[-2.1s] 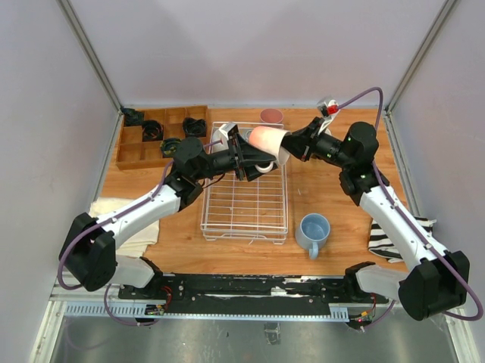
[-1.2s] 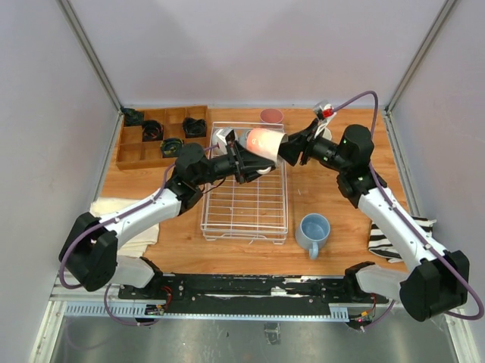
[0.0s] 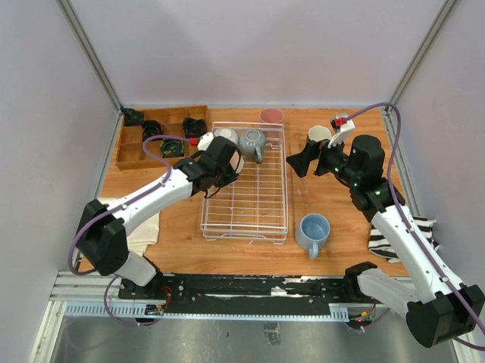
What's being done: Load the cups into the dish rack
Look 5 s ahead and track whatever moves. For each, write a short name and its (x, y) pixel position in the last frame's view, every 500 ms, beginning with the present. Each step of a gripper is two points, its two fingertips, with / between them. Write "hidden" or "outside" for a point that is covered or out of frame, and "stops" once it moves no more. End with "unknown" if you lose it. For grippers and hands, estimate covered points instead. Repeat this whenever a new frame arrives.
robot's left gripper: (232, 177)/(235, 175) (231, 179)/(233, 178) (228, 181)/(231, 179) (227, 180)/(230, 178) (227, 180)/(230, 178) (229, 181)/(238, 177) (226, 178)/(236, 173) (220, 164)/(234, 157) (238, 159)/(252, 155) (240, 152)/(255, 147) (244, 155)/(257, 151)
robot's right gripper: (288, 158)/(310, 150) (294, 155)/(316, 148) (296, 155)/(318, 148) (298, 155)/(320, 148) (298, 156)/(320, 150) (298, 158)/(319, 151) (306, 177)/(331, 176) (320, 209)/(347, 212) (323, 226)/(345, 231) (320, 229)/(337, 233) (323, 232)/(328, 234)

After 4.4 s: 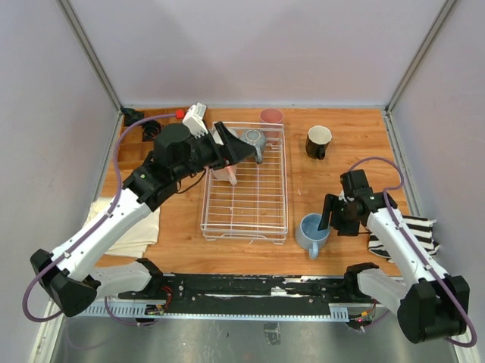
light blue mug: (313, 232) (313, 229) (315, 211) (315, 169) (305, 134) (280, 132) (271, 134) (268, 137) (267, 140) stops
robot's left gripper: (239, 153)/(255, 148) (244, 155)/(257, 150) (250, 164)/(261, 160) (259, 173)/(265, 166) (270, 176)/(275, 166) (275, 167)/(278, 158) (277, 163)/(278, 155) (273, 163)/(275, 155) (270, 163)/(273, 155) (271, 165)/(272, 161) (271, 166)/(272, 164)
robot's right gripper: (320, 228)/(338, 233) (322, 232)/(329, 234) (324, 229)/(327, 230) (320, 176)/(322, 177) (303, 139)/(304, 141) (277, 139)/(278, 140) (266, 140)/(266, 141) (265, 143)/(266, 144) (264, 146)/(265, 147) (263, 146)/(264, 147) (262, 149)/(265, 152)

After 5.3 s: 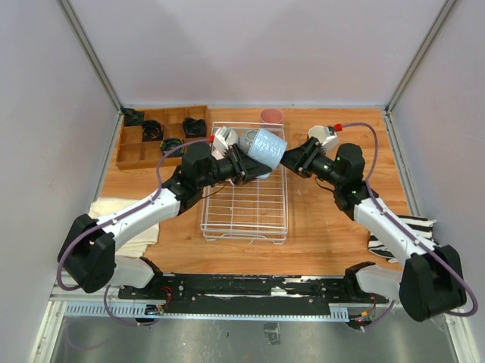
light blue mug: (266, 150) (271, 152) (261, 158) (254, 164) (254, 167) (255, 168) (256, 168) (256, 168) (254, 166) stops
robot's left gripper: (269, 170)/(270, 168) (271, 169)/(274, 168) (259, 179)/(263, 178) (256, 185)/(260, 184) (256, 187)/(260, 185) (258, 186)/(262, 185) (257, 187)/(264, 185) (257, 188)/(263, 185) (255, 186)/(260, 183) (255, 183)/(264, 180) (254, 181)/(265, 177)
robot's right gripper: (275, 155)/(280, 159) (309, 160)/(318, 165) (312, 159)/(323, 163) (312, 159)/(323, 163) (313, 160)/(324, 164) (312, 162)/(323, 165) (310, 163)/(321, 166) stops

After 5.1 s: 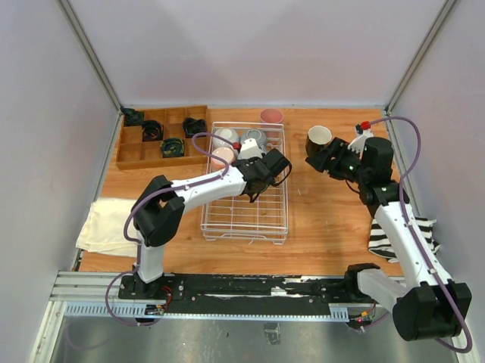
black mug: (318, 142) (318, 142) (318, 142) (318, 142) (318, 142) (318, 143) (314, 144) (311, 117) (305, 104) (300, 104) (298, 104)
robot's left gripper: (253, 180)/(265, 176) (246, 183)/(258, 177) (239, 169)/(255, 162) (242, 163)/(261, 160) (248, 159)/(266, 158) (245, 158)/(264, 157) (256, 163)/(270, 165) (282, 161)/(291, 168) (294, 142)/(300, 150) (301, 135)/(305, 138) (304, 132)/(304, 131)
robot's right gripper: (307, 159)/(320, 163) (316, 134)/(336, 142) (327, 133)/(344, 139) (328, 136)/(342, 141) (324, 138)/(338, 143) (327, 145)/(329, 145) (325, 147)/(326, 148) (319, 121)/(319, 123) (309, 112)/(308, 114) (304, 111)/(304, 113) (301, 112)/(300, 113)

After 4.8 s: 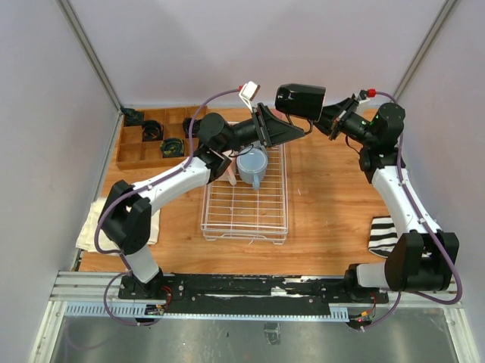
black mug: (300, 103) (293, 105) (293, 107) (292, 106) (292, 106) (291, 108) (279, 116) (245, 141) (230, 175) hidden hidden
robot's left gripper: (304, 132)/(304, 132) (306, 132)/(304, 129) (307, 132)/(305, 127) (305, 127)/(304, 123) (305, 127)/(304, 125) (304, 127)/(304, 127) (292, 137)/(293, 137) (253, 162)/(255, 160) (232, 190)/(235, 189) (230, 198)/(233, 197) (226, 205)/(230, 203)
robot's right gripper: (304, 111)/(303, 112) (298, 112)/(298, 113) (298, 113)/(298, 115) (296, 114)/(296, 115) (296, 114)/(296, 115) (296, 116)/(296, 117) (297, 123)/(297, 136) (307, 134)/(317, 148) (311, 142)/(327, 153) (309, 150)/(326, 161) (308, 151)/(324, 162)

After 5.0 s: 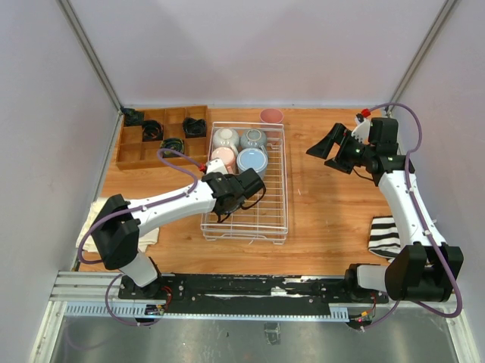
dusty pink tumbler: (271, 122) (271, 122) (271, 122) (271, 122) (271, 122) (271, 122) (271, 122) (271, 122) (271, 122) (277, 117) (290, 105)
robot's left gripper: (227, 204)/(230, 203) (228, 209)/(231, 207) (226, 208)/(231, 206) (225, 211)/(237, 203) (230, 206)/(243, 197) (216, 190)/(231, 182) (206, 174)/(224, 170) (196, 169)/(217, 167) (200, 169)/(222, 167) (198, 167)/(220, 165) (214, 143)/(235, 141)
robot's right gripper: (308, 151)/(324, 162) (308, 154)/(324, 165) (307, 154)/(323, 165) (307, 154)/(323, 165) (305, 149)/(321, 161) (296, 126)/(315, 135) (280, 111)/(300, 117) (275, 108)/(291, 112) (277, 115)/(288, 118) (279, 122)/(280, 122) (303, 104)/(304, 104)

